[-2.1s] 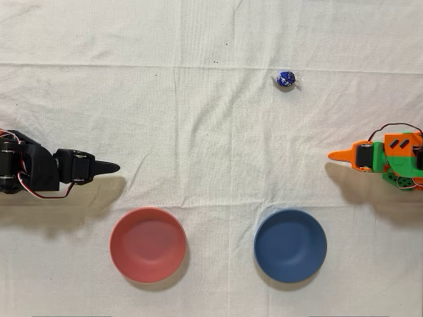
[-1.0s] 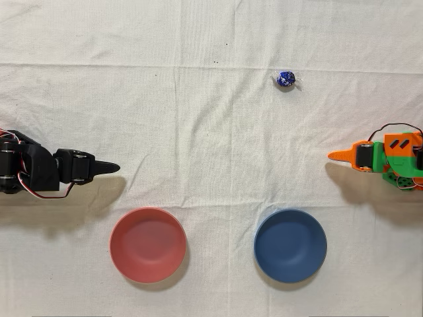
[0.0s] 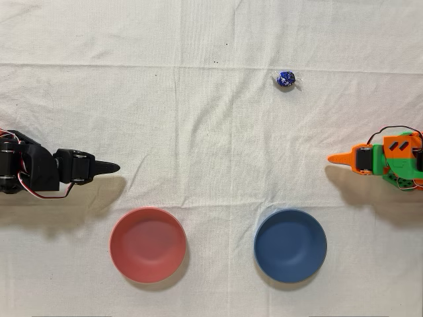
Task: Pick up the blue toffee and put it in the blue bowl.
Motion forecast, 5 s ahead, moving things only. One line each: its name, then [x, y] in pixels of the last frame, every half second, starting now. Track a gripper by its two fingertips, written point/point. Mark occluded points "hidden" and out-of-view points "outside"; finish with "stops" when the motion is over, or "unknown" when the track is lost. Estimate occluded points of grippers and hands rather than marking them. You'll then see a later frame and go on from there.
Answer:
gripper: [328, 160]/[328, 160] [329, 160]/[329, 160] [328, 136]/[328, 136] [320, 97]/[320, 97] [313, 82]/[313, 82] [306, 73]/[305, 72] [305, 77]/[291, 59] [299, 89]/[283, 72] [291, 90]/[274, 72] [288, 87]/[278, 78] [288, 85]/[281, 78]

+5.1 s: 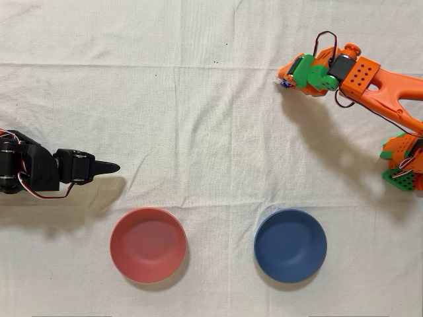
blue wrapped toffee: [288, 81] [297, 102] [303, 143] [305, 210] [303, 246] [292, 248] [274, 250] stops
gripper: [289, 85]/[281, 78] [302, 94]/[293, 90] [300, 151]/[290, 151] [306, 216]/[298, 222] [303, 250]/[296, 257] [296, 248]/[287, 256] [295, 247]/[273, 268] [300, 226]/[287, 237] [312, 155]/[312, 155] [331, 146]/[331, 146] [329, 154]/[329, 154]

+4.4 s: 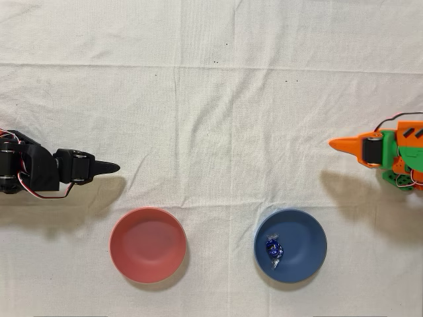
gripper: [329, 144]/[329, 144] [330, 154]/[330, 154] [325, 152]/[325, 152] [328, 155]/[328, 155] stops

